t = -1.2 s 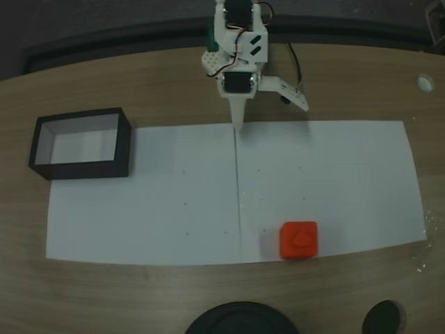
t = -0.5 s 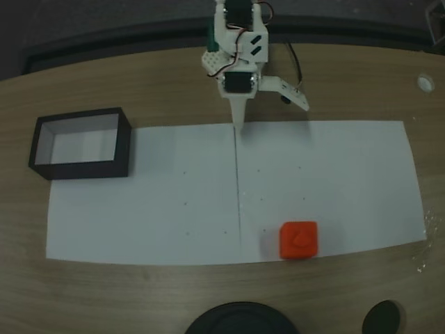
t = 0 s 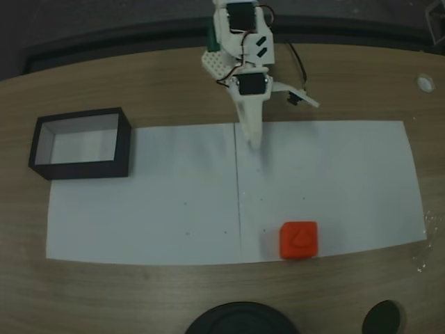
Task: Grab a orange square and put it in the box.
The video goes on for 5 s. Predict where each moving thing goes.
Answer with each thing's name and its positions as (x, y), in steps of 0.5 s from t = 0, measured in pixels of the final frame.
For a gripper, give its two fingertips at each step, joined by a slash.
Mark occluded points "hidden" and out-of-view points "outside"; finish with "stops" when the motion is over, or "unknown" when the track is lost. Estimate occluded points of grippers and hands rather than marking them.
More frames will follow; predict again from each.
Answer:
orange cube: (299, 240) (299, 240) (299, 240) (299, 240) (299, 240) (299, 240) (297, 238) (247, 231) (107, 156) (58, 121) (69, 138)
gripper: (255, 150)/(251, 148) (302, 135)/(291, 134) (300, 198)/(289, 176) (313, 227)/(298, 194) (314, 238)/(299, 204) (317, 246)/(302, 214) (306, 257)/(298, 237) (277, 259)/(273, 242) (35, 152)/(49, 143) (22, 116)/(35, 111) (47, 143)/(59, 135)

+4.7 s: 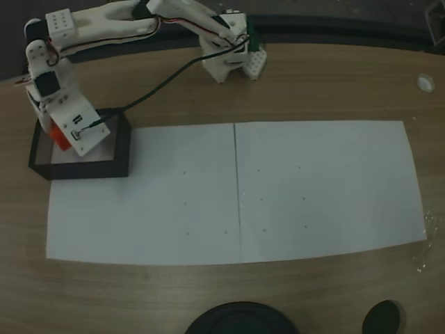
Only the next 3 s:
orange cube: (67, 131) (70, 143) (76, 141) stops
gripper: (39, 134)/(51, 127) (46, 145)/(70, 129) (24, 134)/(28, 133) (246, 78)/(246, 78) outside (238, 16)/(238, 17) (237, 149)/(237, 149)

